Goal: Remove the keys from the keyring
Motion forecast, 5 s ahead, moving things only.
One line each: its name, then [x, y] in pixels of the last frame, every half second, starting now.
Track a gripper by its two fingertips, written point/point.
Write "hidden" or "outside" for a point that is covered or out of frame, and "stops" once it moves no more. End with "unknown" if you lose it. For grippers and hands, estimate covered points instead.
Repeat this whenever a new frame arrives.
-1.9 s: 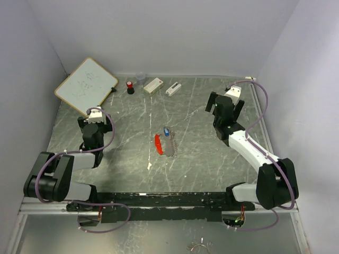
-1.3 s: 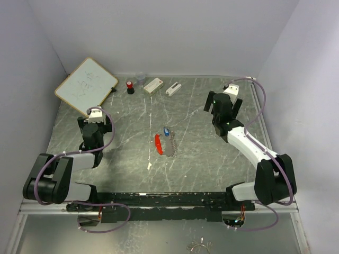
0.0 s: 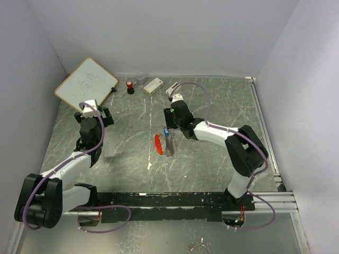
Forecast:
large metal keyring with red grip: [165, 144] [165, 144] [165, 144] [164, 143] [164, 143] [164, 143] [164, 143] [164, 142] [163, 141] [160, 117] [169, 126]
robot's left gripper: [89, 113]/[107, 110] [91, 115]/[108, 112] [91, 116]/[109, 113] [92, 115]/[110, 113] [93, 115]/[110, 113] [94, 115]/[111, 112] [94, 115]/[111, 113] [95, 116]/[112, 113] [95, 115]/[112, 113] [111, 111]/[127, 114] [133, 98]/[147, 108]
robot's right gripper: [167, 122]/[175, 119] [164, 123]/[171, 121] [164, 128]/[168, 126] [162, 126]/[165, 125] [163, 125]/[164, 125] [157, 125]/[162, 123] [159, 132]/[165, 129] [162, 129]/[166, 128] [163, 126]/[164, 126] [163, 112]/[164, 112] [171, 107]/[172, 107]

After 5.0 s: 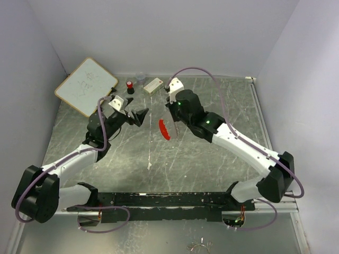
large metal keyring with red grip: [169, 126] [168, 113] [165, 116] [165, 117] [164, 117] [165, 119] [168, 121] [170, 119] [168, 116] [166, 118] [165, 118]
robot's left gripper: [133, 98]/[147, 108] [149, 94]/[161, 108] [158, 96]/[170, 113] [152, 89]/[167, 102] [148, 92]/[164, 106] [151, 94]/[165, 108] [154, 95]/[168, 111] [159, 94]/[171, 109] [162, 97]/[169, 106] [162, 99]/[169, 108] [168, 107]/[168, 107]

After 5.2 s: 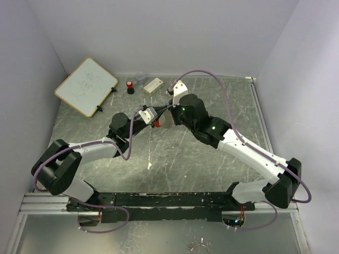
large metal keyring with red grip: [164, 117] [166, 120] [163, 115] [162, 114] [161, 112] [161, 113] [157, 112] [155, 108] [156, 108] [160, 112] [162, 111]
key with blue tag: [170, 106] [170, 105] [168, 104] [168, 104] [168, 104] hidden hidden hidden [156, 102] [160, 105] [162, 102]
robot's left gripper: [168, 107]/[168, 107] [167, 105]/[167, 105] [164, 101]/[164, 101] [163, 100]/[163, 100] [163, 98]/[163, 98] [161, 97]/[161, 97] [159, 96]/[159, 96] [154, 89]/[154, 89] [157, 92]/[157, 92] [161, 95]/[161, 95] [163, 94]/[163, 94]
robot's right gripper: [171, 110]/[172, 109] [171, 110]/[172, 109] [170, 110]/[171, 110] [170, 110]/[171, 110] [169, 110]/[170, 109] [165, 111]/[166, 111] [162, 113]/[163, 112] [166, 114]/[170, 112] [170, 103]/[171, 103] [162, 101]/[163, 101] [160, 103]/[161, 103]

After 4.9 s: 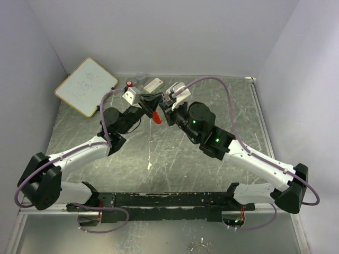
large metal keyring with red grip: [162, 111] [163, 109] [169, 109] [173, 111] stops
key with blue tag: [162, 102] [163, 102] [169, 103] [175, 106] [176, 106] [176, 106] hidden [176, 106] stops
robot's left gripper: [163, 93]/[163, 93] [164, 92]/[164, 92] [172, 92]/[172, 92] [177, 99]/[177, 99] [178, 98]/[178, 98] [178, 98]/[178, 98] [178, 98]/[178, 98] [178, 97]/[178, 97] stops
robot's right gripper: [159, 104]/[160, 103] [168, 102]/[169, 102] [177, 106]/[178, 106] [176, 104]/[178, 103] [176, 107]/[178, 106] [177, 106]/[178, 105] [176, 106]/[177, 105] [178, 107]/[178, 106] [179, 107]/[182, 106] [175, 108]/[183, 104] [175, 105]/[182, 102]

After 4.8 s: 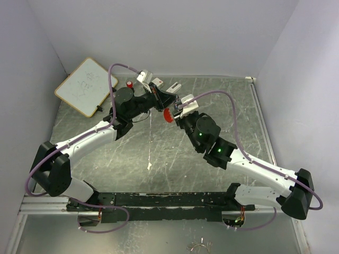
large metal keyring with red grip: [173, 111] [173, 111] [172, 110] [171, 108] [172, 105] [171, 105] [170, 113] [168, 120] [162, 131] [163, 134] [162, 139]
robot's left gripper: [177, 96]/[177, 96] [178, 96]/[178, 96] [178, 97]/[178, 97] [178, 97]/[178, 97] [177, 96]/[177, 96] [178, 97]/[178, 97] [168, 88]/[174, 91] [164, 92]/[166, 94] [157, 90]/[160, 94] [161, 106]/[162, 112] [160, 114]/[159, 119]
robot's right gripper: [175, 106]/[182, 102] [176, 103]/[182, 100] [177, 102]/[180, 101] [179, 101]/[180, 101] [177, 101]/[178, 101] [176, 102]/[177, 102] [180, 104]/[181, 104] [175, 103]/[176, 102] [166, 119]/[167, 118] [167, 121]/[167, 121] [166, 125]/[166, 124]

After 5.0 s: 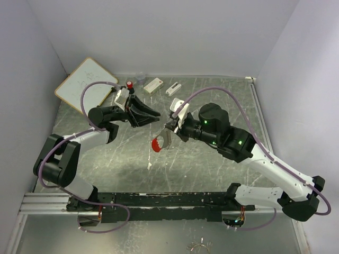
large metal keyring with red grip: [162, 140] [162, 138] [164, 137] [164, 135] [164, 131] [163, 127] [162, 122] [159, 111] [150, 121] [155, 135] [152, 129]
robot's left gripper: [160, 115]/[159, 119] [164, 123]/[163, 129] [166, 123]/[164, 128] [167, 121]/[165, 126] [167, 123]/[167, 123] [166, 116]/[166, 116] [165, 110]/[165, 110] [159, 100]/[159, 100] [154, 108]/[154, 108] [156, 121]/[156, 121] [149, 114]/[149, 114]
robot's right gripper: [166, 125]/[166, 124] [164, 124]/[164, 123] [164, 122]/[165, 121] [164, 120]/[165, 119] [165, 118]/[166, 117] [166, 117]/[167, 116] [162, 122]/[162, 121] [181, 105]/[182, 105] [208, 95]/[209, 95] [207, 111]/[208, 111] [197, 120]/[198, 120]

